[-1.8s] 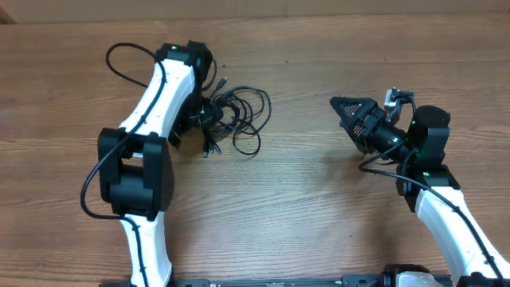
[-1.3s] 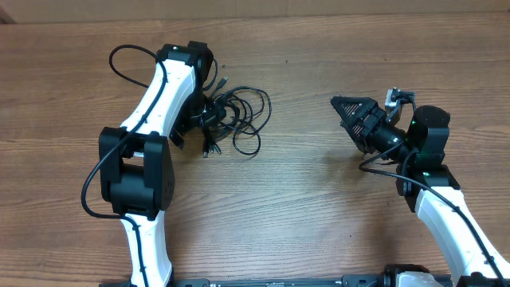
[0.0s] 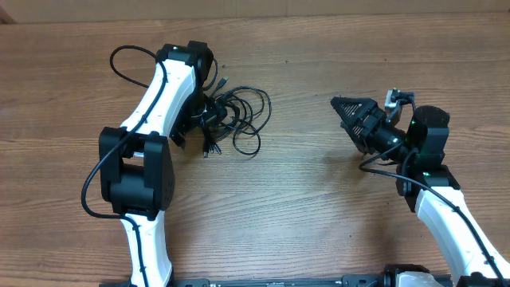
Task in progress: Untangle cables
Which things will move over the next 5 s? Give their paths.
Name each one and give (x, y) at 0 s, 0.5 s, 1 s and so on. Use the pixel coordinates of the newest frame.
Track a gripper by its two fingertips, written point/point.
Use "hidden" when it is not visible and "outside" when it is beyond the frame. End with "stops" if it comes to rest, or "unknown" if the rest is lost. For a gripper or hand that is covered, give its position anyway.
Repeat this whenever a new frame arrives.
coiled black cable with silver plug: (237, 119) (237, 119) (237, 119) (238, 119) (239, 120) (245, 119) (251, 98) (272, 92) (302, 94) (294, 106) (275, 96)
shorter black cable: (229, 117) (229, 117) (229, 117) (229, 117) (231, 118) (238, 116) (250, 91) (277, 82) (306, 86) (303, 96) (282, 87)
robot's left gripper: (185, 147)/(215, 127) (189, 141)/(220, 123) (175, 138)/(208, 122) (180, 147)/(212, 132) (193, 144)/(217, 131) (209, 142)/(209, 142) (220, 72)/(220, 72) (269, 66)/(269, 66) (303, 66)/(303, 66) (317, 66)/(317, 66) (278, 46)/(278, 46)
robot's right gripper: (333, 103)/(343, 121) (333, 105)/(342, 124) (334, 104)/(344, 124) (335, 106)/(346, 127) (336, 106)/(346, 127) (336, 105)/(346, 126) (328, 108)/(340, 113) (341, 74)/(361, 65) (327, 82)/(346, 66) (330, 82)/(330, 82) (320, 102)/(320, 102)

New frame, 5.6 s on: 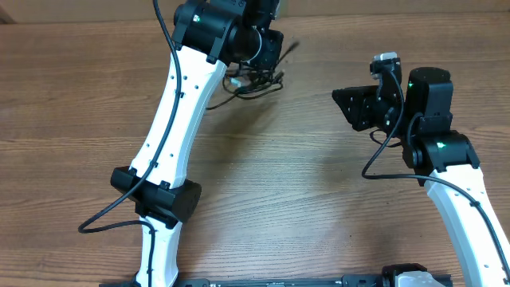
coiled black cable with silver plug: (251, 83) (278, 95) (300, 108) (298, 109) (300, 112) (309, 120) (322, 130) (336, 139) (333, 129) (314, 119) (295, 139)
shorter black cable: (257, 77) (287, 87) (306, 96) (305, 96) (309, 97) (320, 100) (329, 104) (318, 108) (294, 106) (289, 110) (276, 125)
robot's left gripper: (269, 54)/(269, 54) (301, 65)/(301, 65) (314, 68)/(315, 68) (321, 68)/(321, 68) (308, 62)/(308, 62) (336, 59)/(336, 59) (339, 53)/(339, 53) (322, 42)/(322, 42) (231, 6)/(231, 6) (261, 46)/(261, 46) (296, 70)/(297, 70)
robot's right gripper: (335, 94)/(344, 92) (322, 109)/(338, 97) (316, 115)/(335, 96) (315, 106)/(335, 85) (313, 102)/(334, 80) (313, 105)/(332, 85) (329, 109)/(354, 102) (352, 119)/(354, 119) (355, 122)/(355, 122) (326, 66)/(326, 66) (323, 56)/(323, 56)

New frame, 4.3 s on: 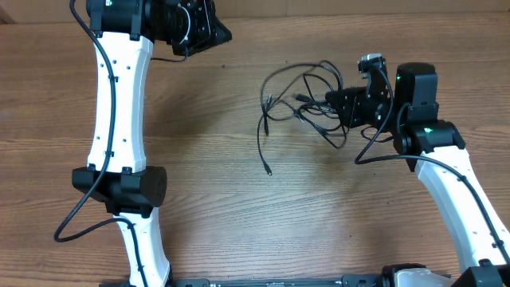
coiled black cable with silver plug: (321, 112) (302, 131) (295, 139) (295, 139) (295, 139) (295, 139) (311, 106) (319, 140) (319, 151) (320, 143) (325, 150)
shorter black cable: (294, 104) (281, 119) (275, 126) (273, 127) (273, 128) (273, 128) (346, 77) (364, 95) (368, 104) (363, 92) (372, 90)
robot's left gripper: (231, 37)/(231, 37) (298, 63)/(298, 63) (266, 70)/(266, 70) (203, 63)/(246, 56) (203, 64)/(247, 57) (203, 64)/(247, 56) (203, 63)/(247, 56) (203, 63)/(247, 56) (209, 64)/(253, 57) (276, 91)/(315, 87) (297, 102)/(338, 102)
robot's right gripper: (329, 94)/(329, 94) (323, 55)/(326, 54) (316, 78)/(327, 78) (289, 97)/(310, 109) (266, 98)/(287, 112) (266, 109)/(266, 109) (343, 49)/(343, 49) (381, 36)/(381, 36) (401, 13)/(401, 13) outside outside

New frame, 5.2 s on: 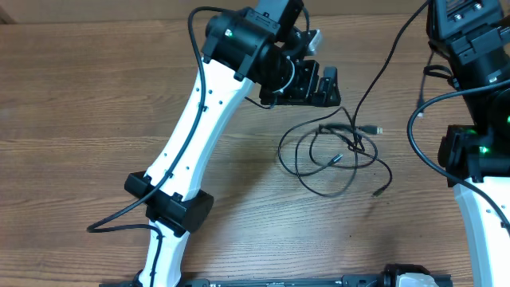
coiled black cable with silver plug: (328, 155) (328, 158) (327, 161) (325, 173) (322, 184) (322, 184) (321, 182) (316, 172) (254, 116) (225, 103) (240, 109)
shorter black cable: (381, 92) (383, 88) (386, 85) (384, 98) (382, 112) (381, 114) (378, 112) (364, 100) (331, 40) (331, 32) (347, 46)
robot's left gripper: (297, 101)/(339, 101) (312, 140)/(353, 146) (314, 122)/(353, 128) (330, 153)/(368, 159) (291, 126)/(326, 131) (339, 119)/(352, 156) (354, 101)/(381, 130) (290, 61)/(331, 80) (179, 38)/(222, 42) (183, 47)/(226, 49) (201, 55)/(242, 66)

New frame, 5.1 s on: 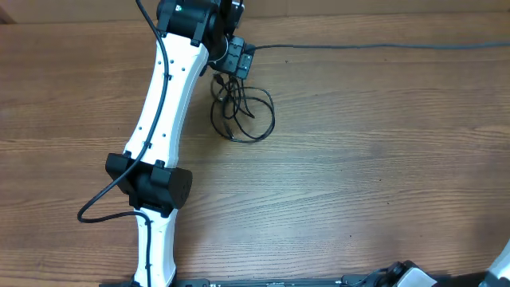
coiled black cable with silver plug: (242, 111) (242, 116) (249, 124) (258, 130) (258, 130) (259, 128) stops
shorter black cable: (351, 49) (353, 60) (358, 76) (363, 89) (360, 94) (355, 111) (350, 123) (346, 119) (344, 118) (344, 118) (337, 115)
robot's left gripper: (202, 56)/(242, 67) (224, 77)/(242, 82) (232, 85)/(246, 91) (271, 87)/(281, 92) (252, 82)/(279, 99) (252, 81)/(277, 100) (220, 66)/(259, 74) (206, 64)/(247, 65) stops
robot's right gripper: outside outside outside outside outside outside (397, 62)/(423, 66) (347, 107)/(370, 95) (345, 125)/(362, 115) (351, 121)/(354, 119) (347, 115)/(347, 115)

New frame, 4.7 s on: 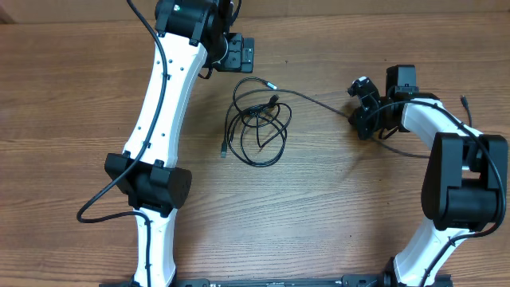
shorter black cable: (344, 118) (332, 113) (320, 109) (311, 105) (311, 102) (311, 100) (317, 76) (442, 70) (500, 108) (473, 116) (462, 120)
robot's right gripper: (352, 120)/(352, 120) (339, 81)/(339, 81) outside (359, 18)/(380, 24) (312, 74)/(336, 80) (318, 93)/(319, 93) (333, 34)/(333, 34) outside outside outside (431, 32)/(458, 56)

